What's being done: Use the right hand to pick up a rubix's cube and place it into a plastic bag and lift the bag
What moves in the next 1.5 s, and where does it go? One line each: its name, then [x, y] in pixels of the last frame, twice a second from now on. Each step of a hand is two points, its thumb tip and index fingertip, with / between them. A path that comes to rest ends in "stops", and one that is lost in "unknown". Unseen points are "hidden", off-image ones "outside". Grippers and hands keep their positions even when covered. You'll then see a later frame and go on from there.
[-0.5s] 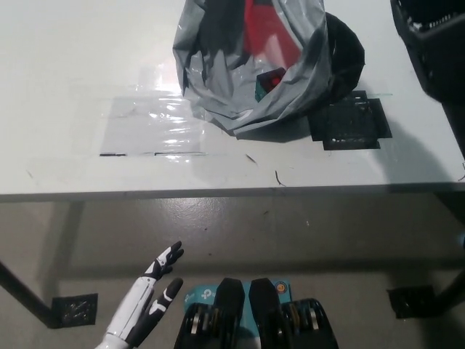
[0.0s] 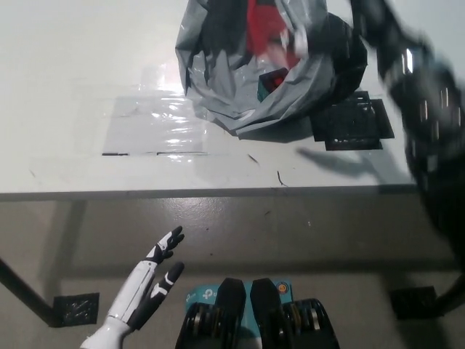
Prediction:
left robot hand: [181, 264]/[180, 227] [182, 245]/[180, 210] [178, 254]/[178, 219] [174, 270]/[174, 236]
right robot hand: [270, 40]/[341, 0] [297, 218]/[344, 127] [314, 266]/[351, 184] [322, 294]/[360, 221]

